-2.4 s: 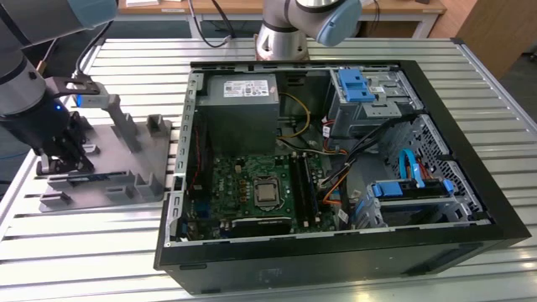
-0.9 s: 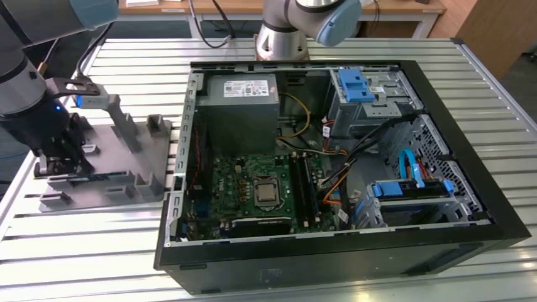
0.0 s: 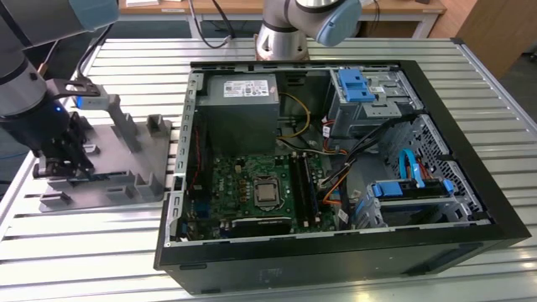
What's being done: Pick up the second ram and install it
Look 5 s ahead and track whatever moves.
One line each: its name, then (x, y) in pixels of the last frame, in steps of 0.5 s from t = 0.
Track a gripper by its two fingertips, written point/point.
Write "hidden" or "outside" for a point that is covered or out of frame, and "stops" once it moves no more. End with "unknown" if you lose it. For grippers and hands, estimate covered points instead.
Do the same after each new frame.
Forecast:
gripper: (88, 169)/(85, 178) (90, 172)/(87, 181) (92, 174)/(90, 183) (94, 175)/(92, 184) (95, 175)/(92, 184) stops

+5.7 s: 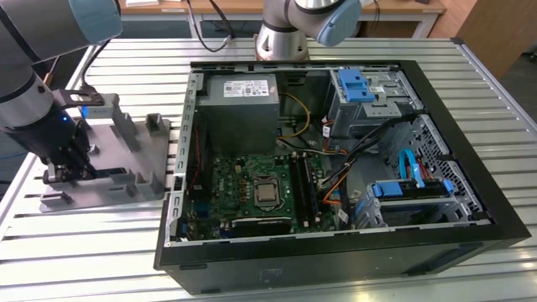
RAM stick: (86, 174) (85, 173) (83, 171) (81, 169) (79, 168) (78, 166) (77, 165) (76, 163) (75, 162) stops
gripper: (92, 177)/(91, 178) (90, 174)/(89, 176) (88, 173)/(88, 175) (87, 171)/(86, 173) (85, 170)/(85, 172) (84, 168)/(84, 170) (83, 167)/(83, 169) (82, 166)/(81, 168) (81, 164)/(80, 166) stops

